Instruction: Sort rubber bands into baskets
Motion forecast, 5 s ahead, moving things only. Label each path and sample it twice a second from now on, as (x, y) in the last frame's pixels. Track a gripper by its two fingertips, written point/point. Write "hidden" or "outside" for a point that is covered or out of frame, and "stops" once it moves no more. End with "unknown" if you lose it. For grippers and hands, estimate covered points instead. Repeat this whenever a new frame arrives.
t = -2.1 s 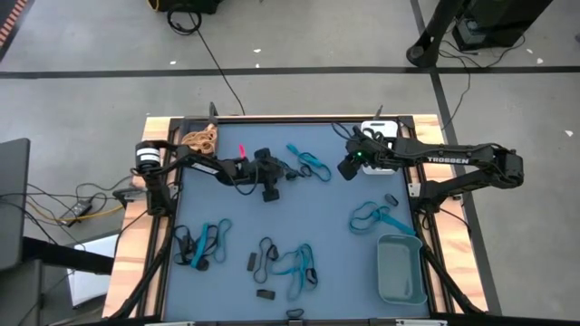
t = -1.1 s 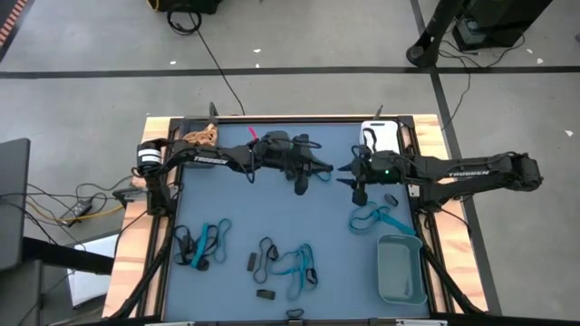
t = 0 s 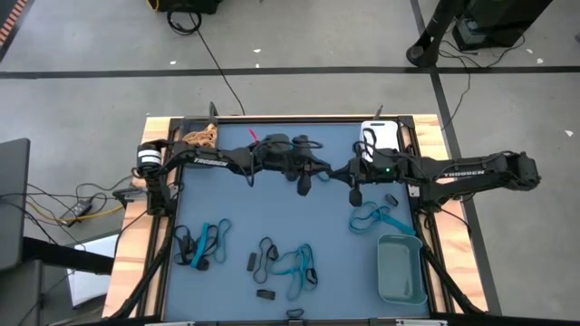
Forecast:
black rubber band: (329, 172) (349, 139) (370, 139) hidden hidden hidden hidden (369, 138) stops
short black rubber band: (292, 176) hidden hidden hidden hidden hidden hidden (327, 168) (328, 177) (324, 179) (336, 154)
robot's left gripper: (329, 166)/(329, 167) (311, 162)/(314, 169) (304, 165)/(307, 172) (306, 170)/(308, 177) (305, 170)/(307, 179) (306, 174)/(307, 181) (309, 177)/(309, 177) (320, 174)/(320, 174) (327, 178)/(327, 178) (327, 178)/(327, 178) (324, 171)/(325, 177)
robot's right gripper: (329, 175)/(329, 174) (351, 144)/(352, 143) (372, 146)/(374, 145) (369, 148)/(380, 145) (358, 152)/(371, 146) (356, 151)/(368, 145) (354, 152)/(360, 148) (334, 175)/(334, 167) (325, 187)/(325, 172) (325, 180)/(325, 179) (337, 151)/(338, 150)

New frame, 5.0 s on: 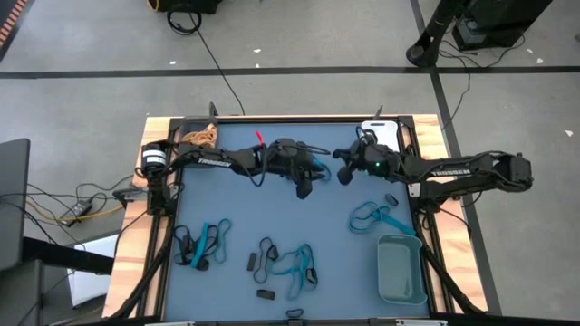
short black rubber band: (336, 154) (361, 142) hidden hidden hidden hidden hidden hidden hidden hidden hidden
wide black rubber band: hidden hidden hidden hidden hidden hidden hidden (305, 177) (321, 181) stops
robot's left gripper: (324, 171)/(325, 177) (309, 166)/(311, 172) (305, 165)/(307, 171) (303, 167)/(305, 173) (296, 170)/(298, 176) (291, 173)/(293, 179) (290, 170)/(293, 176) (304, 181)/(304, 181) (318, 177)/(318, 177) (320, 174)/(320, 175) (324, 176)/(324, 176)
robot's right gripper: (337, 151)/(338, 150) (360, 139)/(360, 139) (375, 134)/(376, 134) (366, 139)/(376, 136) (367, 142)/(381, 137) (342, 151)/(349, 144) (342, 151)/(348, 145) (335, 166)/(337, 160) (333, 185)/(332, 178) (330, 185)/(330, 175) (327, 184)/(327, 179)

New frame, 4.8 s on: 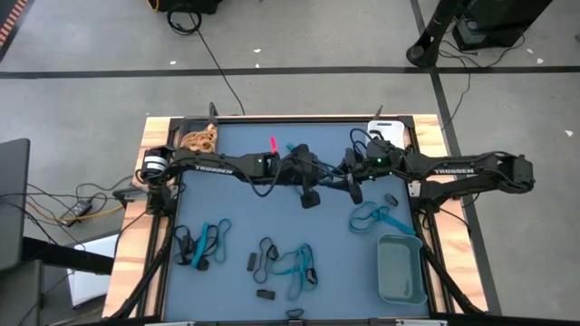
wide black rubber band: (325, 181) (323, 180) (345, 156) (374, 146) (377, 151) hidden (377, 153) stops
robot's left gripper: (325, 176)/(325, 176) (317, 174)/(318, 177) (298, 182)/(299, 187) (286, 192)/(286, 197) (274, 198)/(275, 203) (282, 187)/(283, 191) (285, 170)/(286, 174) stops
robot's right gripper: (327, 186)/(326, 176) (327, 179)/(327, 179) (349, 157)/(349, 157) (376, 149)/(376, 149) (386, 150)/(387, 150) (382, 155)/(392, 152) (387, 181)/(394, 177) (386, 197)/(393, 193) (387, 199)/(395, 194) (387, 202)/(392, 198) (382, 195)/(382, 195)

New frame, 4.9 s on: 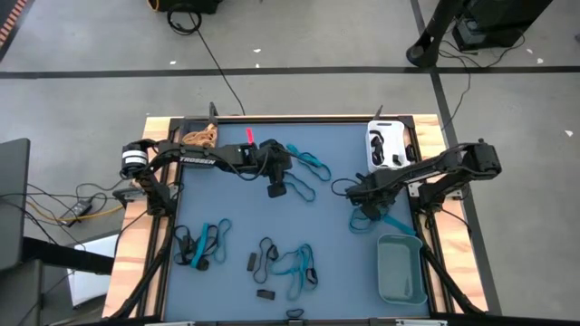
short black rubber band: (391, 199) hidden hidden hidden hidden hidden (388, 147) stops
robot's left gripper: (286, 168)/(287, 172) (288, 168)/(289, 172) (277, 163)/(278, 167) (261, 166)/(262, 170) (253, 182)/(254, 186) (255, 194)/(255, 198) (255, 222)/(255, 225) (228, 229)/(228, 230) (217, 235)/(220, 239) (215, 237)/(217, 239) (239, 238)/(239, 238)
robot's right gripper: (386, 199)/(386, 198) (369, 173)/(369, 173) (382, 153)/(383, 152) (382, 148)/(383, 147) (381, 148)/(387, 144) (364, 153)/(374, 146) (326, 182)/(331, 172) (316, 187)/(321, 177) (316, 193)/(320, 183) (315, 193)/(320, 184) (300, 207)/(302, 197)

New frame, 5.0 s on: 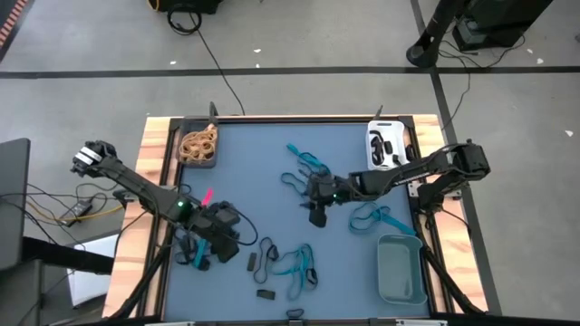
black rubber band: hidden hidden (283, 235) (283, 228) (298, 204) (339, 166) (368, 150) hidden hidden hidden hidden
robot's left gripper: (239, 238)/(239, 238) (268, 237)/(268, 237) (281, 240)/(281, 240) (282, 233)/(282, 234) (263, 218)/(265, 225) (254, 218)/(257, 224) (248, 220)/(251, 226) (228, 224)/(232, 230) (213, 231)/(216, 237) (199, 233)/(204, 239) (188, 237)/(193, 241)
robot's right gripper: (300, 207)/(302, 197) (285, 231)/(283, 218) (280, 234)/(278, 221) (280, 226)/(280, 225) (295, 195)/(295, 195) (343, 150)/(343, 150) (389, 127)/(389, 127) (396, 132)/(401, 130) (388, 135)/(405, 129) (369, 148)/(385, 139) (362, 161)/(376, 151)

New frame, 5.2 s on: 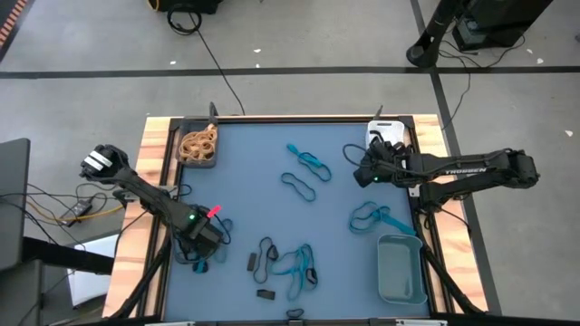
black rubber band: (184, 241) hidden (205, 248) (199, 249) (194, 250) (201, 247) (220, 244) (240, 242) (245, 240) (251, 237) (253, 236)
wide teal rubber band: (206, 250) (206, 250) (204, 252) (203, 253) (203, 253) (206, 250) (215, 248) (225, 246) stops
robot's left gripper: (184, 237)/(189, 241) (187, 240)/(189, 241) (225, 231)/(225, 231) (223, 219)/(225, 222) (204, 223)/(215, 230) (211, 227)/(212, 228) (241, 222)/(242, 222) (242, 233)/(243, 234) (234, 232)/(239, 240) (224, 225)/(229, 232) (229, 230)/(229, 230)
robot's right gripper: (362, 162)/(376, 152) (359, 161)/(372, 152) (357, 162)/(368, 154) (355, 165)/(366, 156) (354, 166)/(365, 157) (353, 166)/(364, 157) (334, 186)/(340, 175) (319, 208)/(320, 196) (310, 225)/(308, 212) stops

